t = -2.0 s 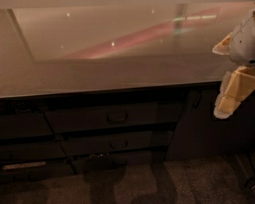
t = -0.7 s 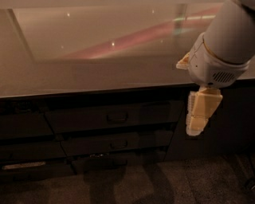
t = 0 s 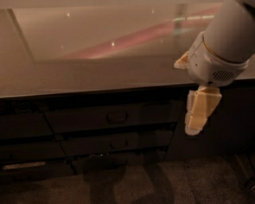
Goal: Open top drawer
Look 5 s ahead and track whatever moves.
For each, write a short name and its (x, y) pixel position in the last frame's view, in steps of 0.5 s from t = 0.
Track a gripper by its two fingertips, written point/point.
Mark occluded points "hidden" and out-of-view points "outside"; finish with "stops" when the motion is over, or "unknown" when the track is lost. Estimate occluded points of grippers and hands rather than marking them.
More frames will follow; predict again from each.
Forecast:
robot gripper with yellow fingers: (175, 66)/(191, 133) (169, 67)/(190, 133) (167, 67)/(190, 133) (161, 68)/(189, 132) (156, 66)/(188, 129) (154, 64)/(187, 130) (153, 63)/(186, 131) (150, 76)/(182, 132) (148, 81)/(179, 134) (146, 81)/(176, 136) (142, 81)/(175, 144)

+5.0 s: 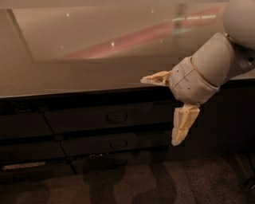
robot gripper with yellow fingers: (142, 81)/(175, 144) (139, 80)/(173, 146) (141, 80)/(173, 146) (146, 80)/(173, 145) (151, 85)/(176, 144) (155, 91)/(179, 144) (155, 93)/(179, 144) (155, 94)/(177, 143) (156, 94)/(175, 143) (156, 94)/(175, 144) (156, 92)/(174, 145)

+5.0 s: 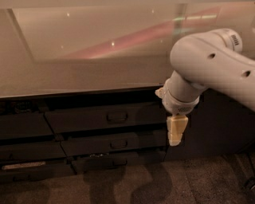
robot gripper with yellow fingers: (156, 92)/(174, 145) (156, 92)/(173, 144) (161, 94)/(177, 141) (168, 96)/(181, 136) (165, 96)/(179, 135) (158, 98)/(173, 135) (145, 101)/(162, 137) (145, 102)/(164, 138) (145, 102)/(165, 139) (145, 102)/(166, 139) (147, 102)/(168, 139)

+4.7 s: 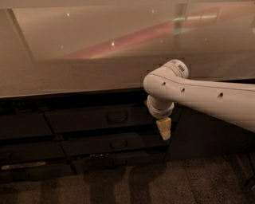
robot gripper with yellow fingers: (145, 102)/(166, 139) (149, 102)/(169, 139) (150, 102)/(168, 138) (150, 102)/(165, 133) (151, 103)/(161, 126) (151, 104)/(159, 121) (152, 104)/(159, 120) (152, 104)/(158, 120) (152, 104)/(158, 120) (152, 105)/(158, 119) (153, 107)/(158, 118)

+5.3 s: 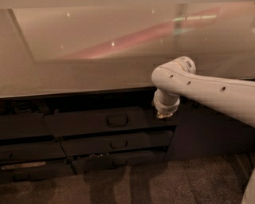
dark drawer with metal handle: (115, 119) (115, 120) (115, 121) (115, 121) (115, 122) (115, 122) (115, 124) (115, 124) (115, 125) stops
robot gripper with yellow fingers: (153, 108)/(159, 118) (154, 109)/(159, 117) (155, 110)/(159, 117) (155, 111)/(159, 117) (156, 112)/(160, 118) (156, 112)/(160, 118) (157, 114)/(161, 121) (157, 115)/(161, 122) (157, 117)/(161, 124) (157, 119)/(161, 126) (157, 119)/(161, 127)

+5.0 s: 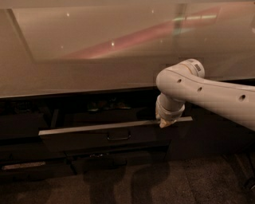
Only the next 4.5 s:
dark drawer with metal handle: (115, 127) (115, 127) (115, 128) (115, 129) (116, 130) (116, 131) (116, 131) (116, 132) stops
robot gripper with yellow fingers: (157, 119)/(161, 127) (157, 120)/(161, 128) (158, 122)/(162, 129) (158, 123)/(162, 130) (158, 124)/(163, 132) (158, 125)/(162, 134) (158, 126)/(162, 134) (158, 127)/(162, 136) (157, 129)/(161, 137) (158, 130)/(162, 138)

